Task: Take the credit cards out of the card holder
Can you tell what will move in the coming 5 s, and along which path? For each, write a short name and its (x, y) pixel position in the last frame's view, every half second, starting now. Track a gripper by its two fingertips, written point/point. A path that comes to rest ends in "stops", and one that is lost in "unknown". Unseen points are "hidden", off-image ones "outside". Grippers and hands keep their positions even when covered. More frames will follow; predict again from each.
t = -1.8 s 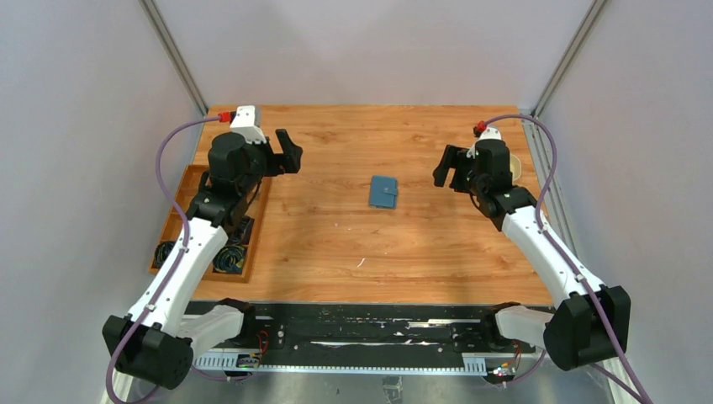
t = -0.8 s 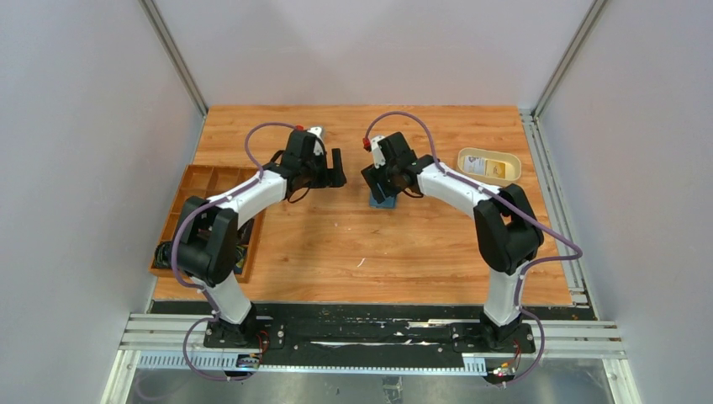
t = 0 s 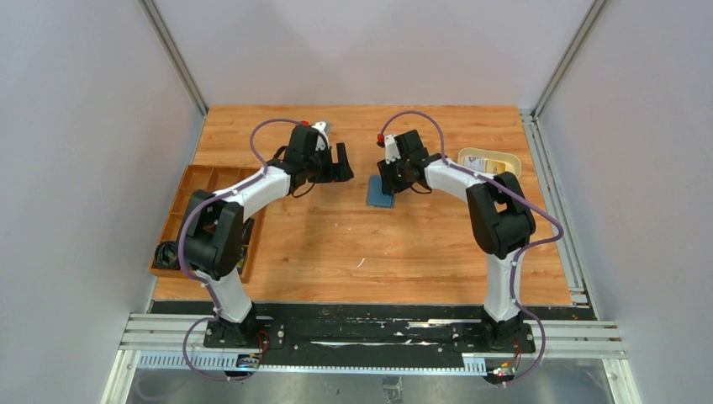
blue card holder: (381, 191) (377, 193) (378, 196) (377, 196) (379, 206) (379, 214) (379, 217) (378, 217) (378, 213) (379, 207) (379, 207)
robot's left gripper: (330, 175)/(354, 174) (339, 191)/(360, 188) (349, 196)/(368, 194) (349, 196)/(368, 194) (349, 199)/(368, 197) (350, 201)/(369, 200) (351, 203)/(369, 201) (350, 202)/(369, 202) (344, 209)/(362, 208) (352, 215)/(365, 211) (358, 220)/(361, 217)
robot's right gripper: (383, 190)/(390, 187) (381, 192)/(381, 192) (370, 199)/(370, 199) (370, 173)/(370, 173) (391, 188)/(391, 188) (401, 200)/(404, 200) (395, 208)/(401, 208) (389, 223)/(389, 223) (387, 219)/(387, 219) stops

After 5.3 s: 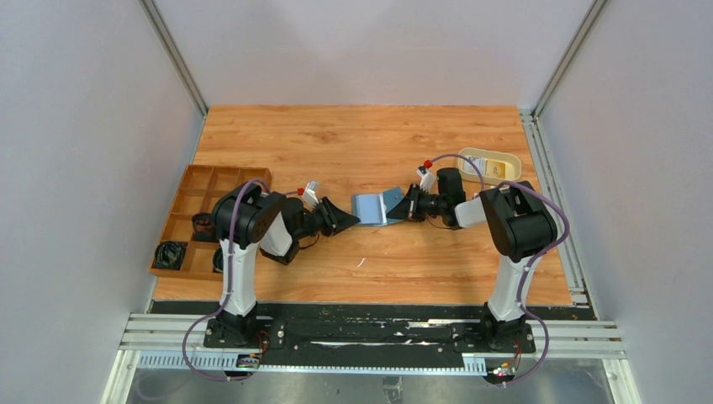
robot's right gripper: (387, 215)/(387, 215) (389, 217)/(389, 217) (391, 207)/(402, 207) (373, 194)/(392, 190) (355, 208)/(375, 202) (355, 213)/(377, 206) (356, 213)/(378, 206) (361, 211)/(384, 205) (360, 212)/(382, 206) (362, 211)/(387, 201) (363, 213)/(389, 202)

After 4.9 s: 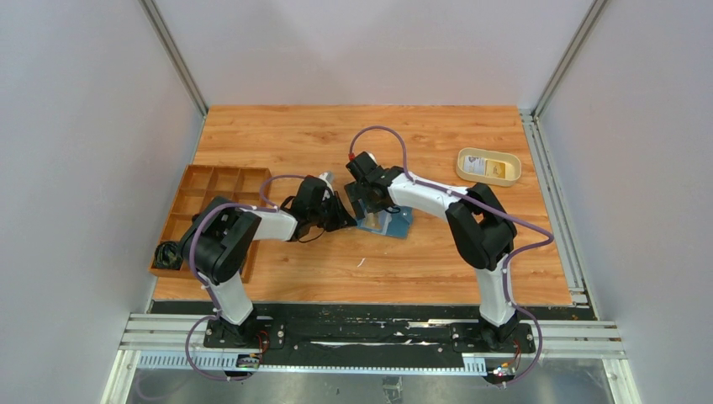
blue card holder: (385, 219) (385, 219) (387, 222) (383, 218) (377, 213) (376, 213) (374, 210) stops
yellow credit card: (373, 217) (373, 215) (378, 216) (372, 213) (365, 211) (364, 210) (362, 208) (361, 208) (361, 208) (361, 208) (374, 206)
robot's right gripper: (363, 213)/(389, 202) (363, 207)/(387, 192) (369, 204)/(390, 185) (359, 189)/(384, 181) (358, 207)/(373, 211) (361, 206)/(377, 211) (358, 200)/(371, 208) (356, 199)/(368, 210) (357, 202)/(364, 210) (351, 207)/(359, 215) (362, 203)/(370, 209)

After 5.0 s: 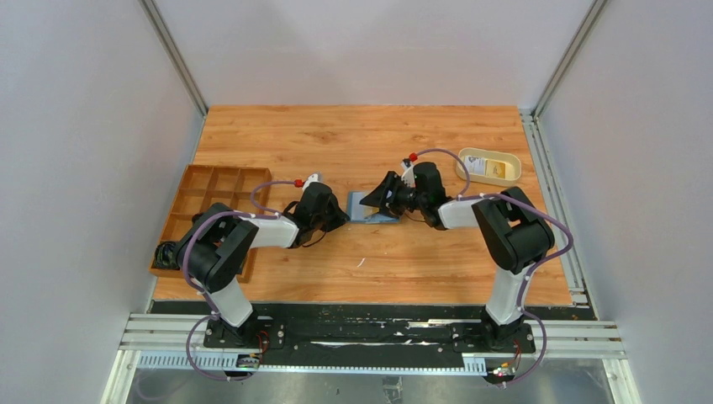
yellow credit card: (373, 205) (384, 209) (400, 184) (491, 151) (496, 163) (499, 169) stops
robot's right gripper: (360, 202)/(369, 208) (379, 216)/(379, 216) (407, 180)/(407, 180) (488, 156)/(488, 156) (489, 171)/(489, 171) (498, 172)/(499, 173) (502, 159)/(513, 167) (386, 163)/(405, 163) (350, 199)/(369, 198) (342, 201)/(361, 199) (343, 201)/(363, 199)

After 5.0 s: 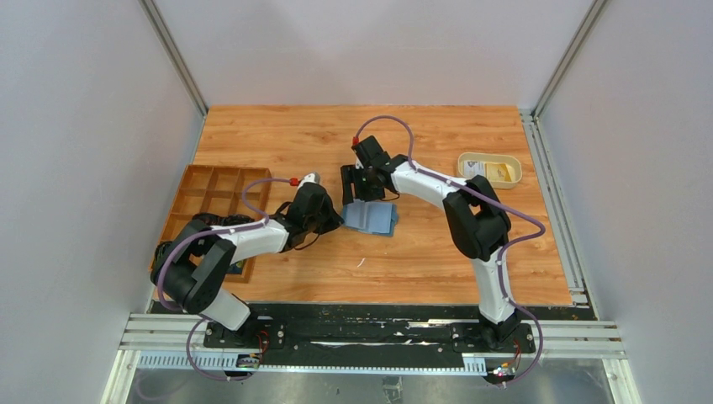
blue card holder: (369, 217) (364, 219) (363, 219) (362, 219) (362, 219) (364, 224) (369, 239) (367, 241) (365, 231) (362, 225) (357, 225)
robot's left gripper: (342, 220)/(342, 220) (337, 227)/(337, 227) (336, 228)/(336, 228) (335, 228)/(335, 228) (335, 228)/(335, 228) (336, 229)/(336, 229) (337, 228)/(337, 228) (334, 227)/(334, 227) (333, 225)/(333, 225) (331, 224)/(331, 224) (326, 226)/(326, 226)
robot's right gripper: (343, 202)/(363, 199) (344, 200)/(364, 198) (336, 210)/(357, 205) (343, 216)/(364, 209) (338, 216)/(359, 210) (343, 217)/(364, 210) (356, 217)/(378, 206) (364, 222)/(387, 210) (358, 223)/(387, 212) (369, 238)/(396, 236) (362, 227)/(382, 231)

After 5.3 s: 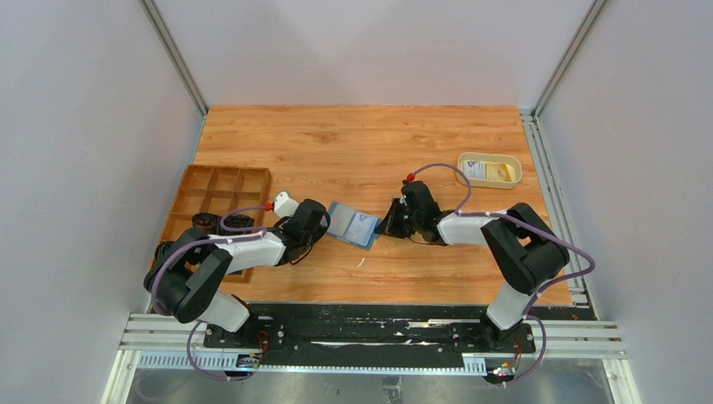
blue card holder: (353, 225) (359, 216) (361, 213) (362, 213) (362, 214) (361, 215) (358, 215) (351, 216) stops
robot's left gripper: (321, 226)/(321, 226) (323, 225)/(336, 215) (338, 218)/(346, 211) (339, 217)/(343, 212) (336, 220)/(341, 214) (334, 219)/(336, 216) (335, 217)/(335, 217) (324, 220)/(324, 220) stops
robot's right gripper: (376, 231)/(376, 231) (384, 211)/(384, 211) (384, 211)/(384, 211) (388, 209)/(388, 209) (388, 210)/(388, 210) (387, 211)/(387, 211) (384, 199)/(386, 200) (377, 174)/(389, 176) (356, 211)/(369, 213) (356, 213)/(368, 215) (345, 216)/(357, 217)

